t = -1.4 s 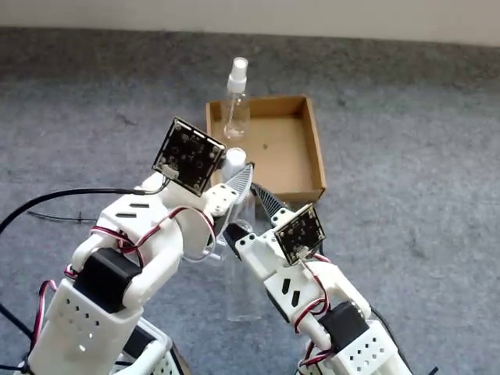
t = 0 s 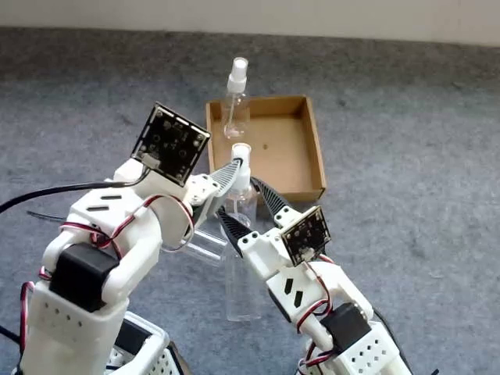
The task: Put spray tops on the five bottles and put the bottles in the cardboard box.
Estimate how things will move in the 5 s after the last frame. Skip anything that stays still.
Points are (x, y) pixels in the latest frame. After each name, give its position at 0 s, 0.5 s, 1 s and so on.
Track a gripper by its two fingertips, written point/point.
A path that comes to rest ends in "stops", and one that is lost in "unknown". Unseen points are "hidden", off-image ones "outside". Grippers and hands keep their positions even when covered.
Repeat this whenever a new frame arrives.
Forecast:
clear plastic bottle: (240, 213) (239, 213) (238, 214) (238, 215) (239, 215) (251, 186) (266, 146) (279, 112) stops
white spray top: (240, 170) (239, 172) (237, 174) (237, 178) (237, 180) (251, 146) (268, 104) (282, 71) (283, 73) (284, 75) (291, 75)
left gripper: (228, 155)/(241, 160) (227, 149)/(240, 154) (226, 144)/(239, 148) (230, 153)/(243, 157) (206, 140)/(236, 154) (158, 148)/(195, 161) (121, 178)/(157, 183) (93, 203)/(132, 204) (87, 209)/(127, 209) stops
right gripper: (216, 206)/(252, 177) (214, 204)/(251, 178) (213, 202)/(250, 179) (213, 202)/(250, 179) (214, 204)/(251, 181) (227, 174)/(265, 155) (245, 133)/(283, 118) (262, 98)/(298, 86) (262, 94)/(296, 85) (263, 95)/(297, 87) (269, 93)/(304, 86)

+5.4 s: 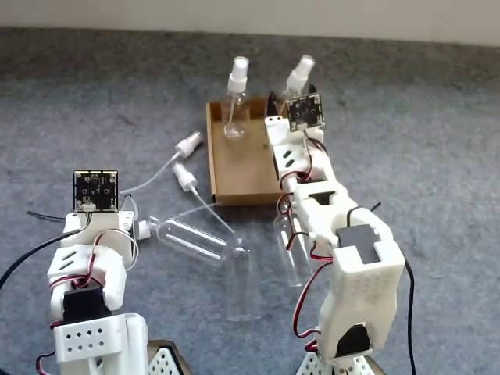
white spray top: (298, 77) (299, 80) (299, 80) hidden hidden hidden hidden (291, 84) stops
clear plastic bottle: (292, 246) (292, 246) (292, 246) (292, 246) (292, 246) (292, 246) (292, 246) (292, 246) (292, 246) (294, 246) (321, 237)
right gripper: (272, 92)/(312, 85) (272, 98)/(313, 91) (271, 90)/(312, 84) (273, 88)/(314, 83) (277, 88)/(316, 83) (281, 88)/(319, 84) (277, 149)/(313, 140) (274, 207)/(308, 194) (276, 248)/(308, 234) (281, 254)/(309, 243) (309, 244)/(336, 233)

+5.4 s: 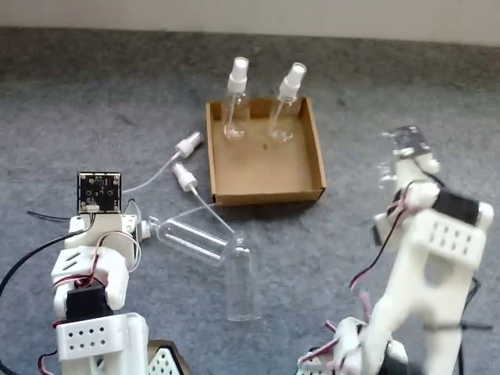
clear plastic bottle: (397, 199) (400, 213) (402, 221) hidden hidden hidden hidden hidden hidden hidden hidden
left gripper: (91, 212)/(131, 212) (92, 213)/(132, 213) (93, 213)/(133, 213) (93, 213)/(133, 213) (93, 213)/(133, 213) (92, 210)/(132, 211) (89, 179)/(127, 188) (102, 155)/(135, 171) (126, 148)/(152, 166) (150, 141)/(169, 162) (151, 139)/(166, 158)
right gripper: (384, 213)/(412, 205) (388, 225)/(416, 218) (390, 228)/(417, 221) (386, 218)/(413, 212) (383, 208)/(409, 203) (392, 184)/(419, 179) (389, 179)/(417, 171) (377, 194)/(406, 184) (370, 209)/(398, 199) (362, 224)/(390, 213) (360, 227)/(388, 216)

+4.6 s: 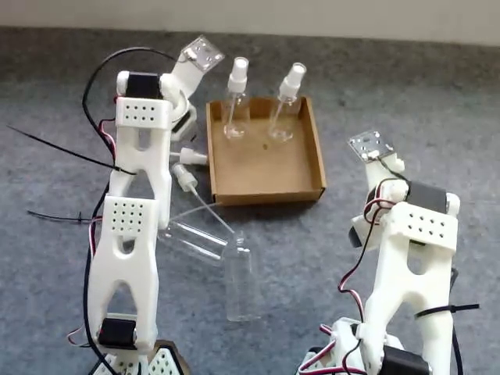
clear bottle with white spray top: (237, 102) (232, 99) (227, 97) (223, 97) (227, 107) (231, 118) (233, 124) (233, 124) hidden hidden (233, 124)
clear plastic bottle: hidden hidden hidden hidden hidden hidden (269, 166) (273, 205) stops
white spray top: (183, 156) hidden hidden hidden hidden hidden (136, 81) (266, 87) (286, 92) (288, 92) (291, 107)
left gripper: (155, 139)/(172, 161) (150, 139)/(164, 157) (145, 139)/(156, 153) (135, 132)/(146, 143) (106, 100)/(125, 110) (78, 68)/(105, 76) (125, 54)/(157, 66) (259, 67)/(292, 86) (280, 71)/(312, 87) (282, 69)/(315, 85) (285, 89)/(315, 105)
right gripper: (360, 227)/(388, 216) (360, 227)/(388, 216) (360, 227)/(388, 216) (352, 220)/(380, 209) (309, 189)/(341, 175) (267, 158)/(302, 141) (244, 156)/(279, 139) (248, 191)/(280, 174) stops

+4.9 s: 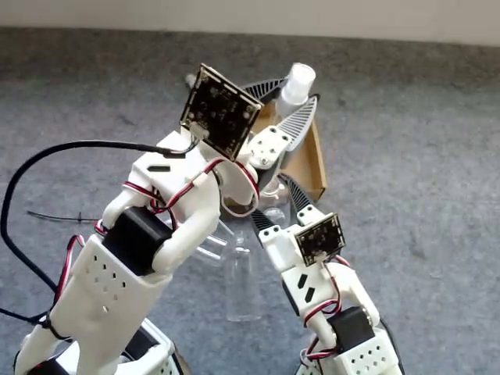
clear plastic bottle: (273, 206) (277, 208) (280, 209) (280, 209) (280, 209) (280, 209) (284, 206) (305, 184) (308, 155) (302, 146) (301, 148)
white spray top: (292, 98) (284, 140) (279, 170) (278, 175) (279, 177) (280, 178) (273, 183) (290, 165) (304, 126) (303, 114) (304, 117)
left gripper: (287, 79)/(318, 96) (277, 128)/(305, 141) (270, 163)/(296, 173) (267, 164)/(297, 175) (249, 138)/(282, 156) (250, 143)/(281, 156) (223, 141)/(252, 150) (138, 163)/(173, 169) (103, 192)/(142, 197) (103, 198)/(142, 202) (103, 198)/(142, 203)
right gripper: (247, 194)/(279, 174) (253, 196)/(288, 176) (257, 197)/(293, 176) (258, 197)/(294, 175) (257, 196)/(293, 175) (257, 197)/(294, 175) (257, 196)/(291, 173) (276, 169)/(312, 151) (284, 135)/(322, 124) (282, 126)/(318, 119) (283, 127)/(318, 124)

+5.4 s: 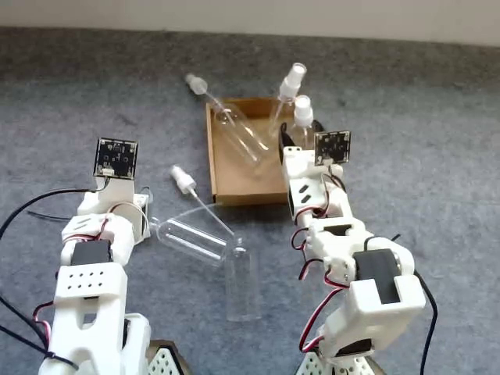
white spray top: (303, 115) (311, 114) (313, 116) (314, 119) (305, 120) (305, 120) (305, 121) (305, 121) (304, 121) (302, 122) (300, 122)
right gripper: (283, 123)/(316, 121) (289, 121)/(323, 119) (291, 120)/(326, 117) (292, 118)/(329, 115) (284, 95)/(322, 90) (222, 123)/(255, 105) (210, 125)/(241, 105) (211, 120)/(241, 100) (212, 120)/(242, 101) (216, 128)/(242, 110) (219, 134)/(243, 117)

